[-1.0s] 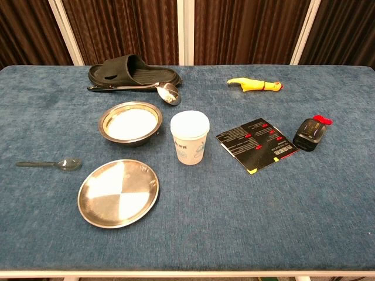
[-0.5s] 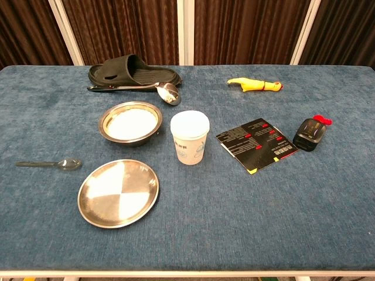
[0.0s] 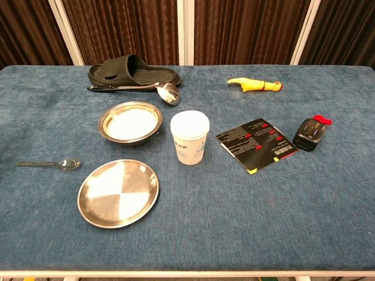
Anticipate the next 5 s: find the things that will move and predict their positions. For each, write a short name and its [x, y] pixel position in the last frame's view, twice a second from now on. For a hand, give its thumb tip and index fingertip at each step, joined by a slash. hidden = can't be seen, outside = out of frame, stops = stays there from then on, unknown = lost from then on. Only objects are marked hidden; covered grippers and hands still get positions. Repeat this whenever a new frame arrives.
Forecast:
clear plastic spoon: [50, 164] [50, 164] [50, 164] [50, 164] [49, 144] [69, 112] [98, 99] [106, 107] [111, 111] [109, 106] [123, 98]
left robot hand: outside [37, 162]/[47, 139] [37, 169]/[42, 156] [35, 167]/[40, 160] [33, 145]/[37, 139] [53, 109]/[57, 104] [82, 93]/[88, 87] [92, 101]/[97, 94] [100, 108]/[105, 102] [95, 105]/[99, 100] [107, 96]/[111, 91]

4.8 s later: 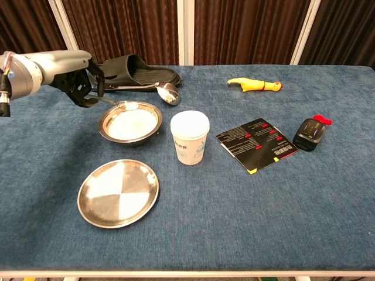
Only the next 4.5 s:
clear plastic spoon: [111, 101] [139, 93] [160, 101] [167, 99] [176, 99] [174, 96] [162, 88] [121, 133] [112, 176] [109, 190]
left robot hand: [97, 101]/[101, 96] [122, 89]/[126, 84] [143, 94]/[148, 88] [152, 88]/[158, 81] [165, 87]/[172, 82] [160, 85]/[169, 78] [140, 80]/[148, 73] [104, 127]/[110, 121] [102, 167]/[110, 163] [73, 133]/[91, 111]

